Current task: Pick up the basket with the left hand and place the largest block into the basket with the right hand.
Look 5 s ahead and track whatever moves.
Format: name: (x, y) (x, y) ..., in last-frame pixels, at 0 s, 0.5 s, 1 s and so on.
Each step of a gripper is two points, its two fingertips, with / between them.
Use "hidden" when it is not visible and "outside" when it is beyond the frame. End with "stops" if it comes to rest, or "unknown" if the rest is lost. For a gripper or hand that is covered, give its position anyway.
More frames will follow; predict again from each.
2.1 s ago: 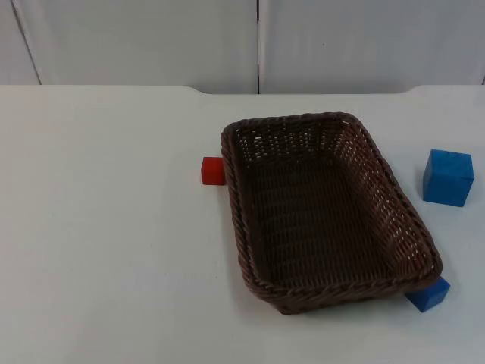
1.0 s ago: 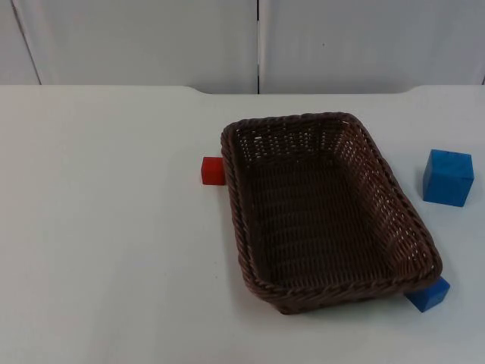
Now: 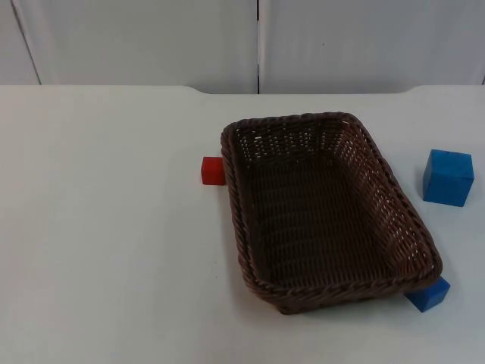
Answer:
robot's left gripper: outside outside outside/(8, 29) outside/(51, 64) (19, 80)/(95, 50) (142, 129)/(215, 110) (157, 169)/(227, 148) (191, 197)/(260, 178) (216, 220)/(281, 197) (223, 246)/(286, 220) (239, 246)/(301, 218)

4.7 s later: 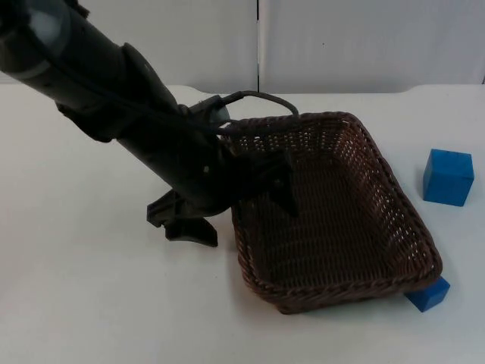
brown wicker basket: (324, 212) (324, 212) (326, 207) (332, 187) (347, 129) (340, 156) (314, 180) (225, 208) (212, 233) (214, 233) (215, 235)
robot's left gripper: (238, 247)/(300, 219) (245, 244)/(295, 221) (267, 232)/(275, 227) (271, 209)/(280, 204) (284, 134)/(293, 128) (286, 145)/(295, 140) (262, 183)/(273, 179) (159, 201)/(170, 197) (142, 233)/(153, 229) (145, 231)/(156, 227) (146, 233)/(157, 229)

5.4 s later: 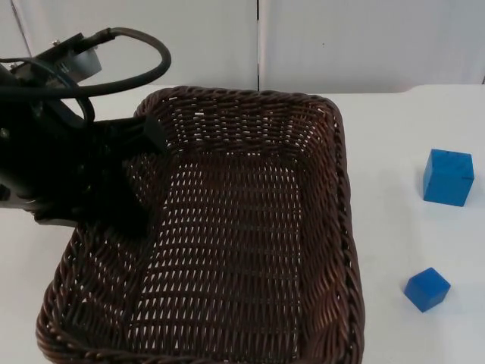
large blue cube: (448, 177) (448, 177) (448, 177) (448, 177) (448, 177) (448, 177) (448, 177) (446, 177) (454, 144) hidden hidden
robot's right gripper: outside outside outside outside outside (458, 130)/outside (421, 179)/outside (423, 175)/(468, 183) (434, 172)/(468, 177) outside outside

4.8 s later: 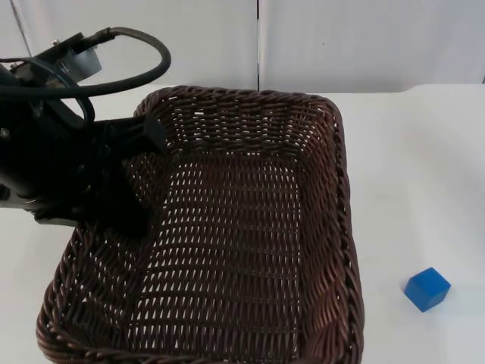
large blue cube: hidden hidden (433, 20) (364, 65) (295, 110) (249, 147) (239, 170) (234, 179) (234, 179) (234, 179) (232, 173)
robot's right gripper: outside outside (420, 13)/(458, 10) (309, 27)/(346, 12) (243, 99)/(278, 82) (232, 155)/(264, 137) (210, 158)/(254, 140) (208, 57)/(258, 41) outside outside outside

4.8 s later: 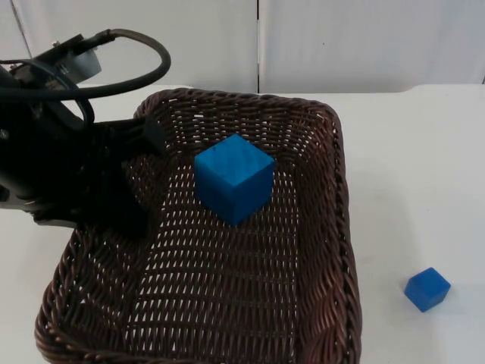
brown wicker basket: (214, 239) (212, 223) (211, 209) (212, 204) (216, 221) (217, 245) (216, 285) (217, 286) stops
large blue cube: (234, 179) (230, 163) (226, 149) (226, 147) (229, 165) (232, 192) (233, 237) (233, 239) stops
robot's left gripper: (145, 236)/(156, 232) (145, 227)/(156, 223) (144, 210)/(154, 206) (143, 200)/(154, 196) (143, 199)/(153, 195) (155, 248)/(165, 245) (155, 288)/(165, 285) (141, 295)/(181, 284) (122, 243)/(187, 230) (61, 68)/(138, 51) outside

